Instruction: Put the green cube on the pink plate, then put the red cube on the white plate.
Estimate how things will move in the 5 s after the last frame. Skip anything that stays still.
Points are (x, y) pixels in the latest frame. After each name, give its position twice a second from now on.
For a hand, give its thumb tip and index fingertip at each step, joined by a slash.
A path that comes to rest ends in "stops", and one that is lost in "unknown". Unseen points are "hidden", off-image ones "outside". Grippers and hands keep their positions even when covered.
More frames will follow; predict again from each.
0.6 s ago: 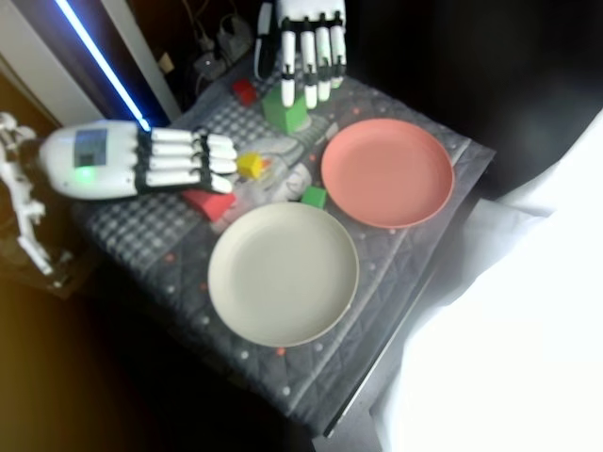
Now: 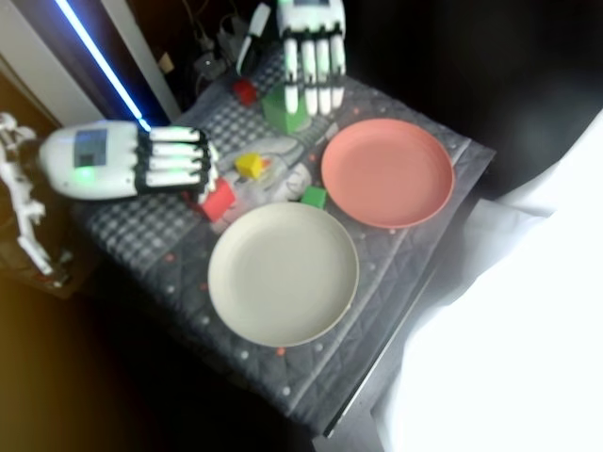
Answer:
large green cube: (285, 109) (290, 106) (296, 102) (320, 108) (370, 129) (386, 146) (397, 151) stops
large red cube: (210, 197) (210, 197) (210, 197) (210, 197) (210, 197) (210, 197) (210, 197) (210, 197) (212, 198) (221, 200) (233, 205)
left robot hand: (187, 164)/(216, 153) (187, 165)/(216, 155) (187, 165)/(217, 156) (189, 166)/(219, 157) (192, 167)/(223, 157) (192, 168)/(222, 159) (193, 167)/(227, 155) (198, 166)/(243, 148) (201, 178)/(239, 166) (208, 185)/(244, 174) (218, 189)/(255, 176)
right robot hand: (240, 73)/(292, 111) (258, 79)/(302, 114) (275, 84)/(312, 118) (304, 96)/(340, 128) (349, 120)/(395, 149) (361, 138)/(411, 165) (352, 132)/(430, 158) (321, 102)/(407, 107) (305, 79)/(392, 81) (300, 67)/(388, 67) (303, 62)/(390, 60)

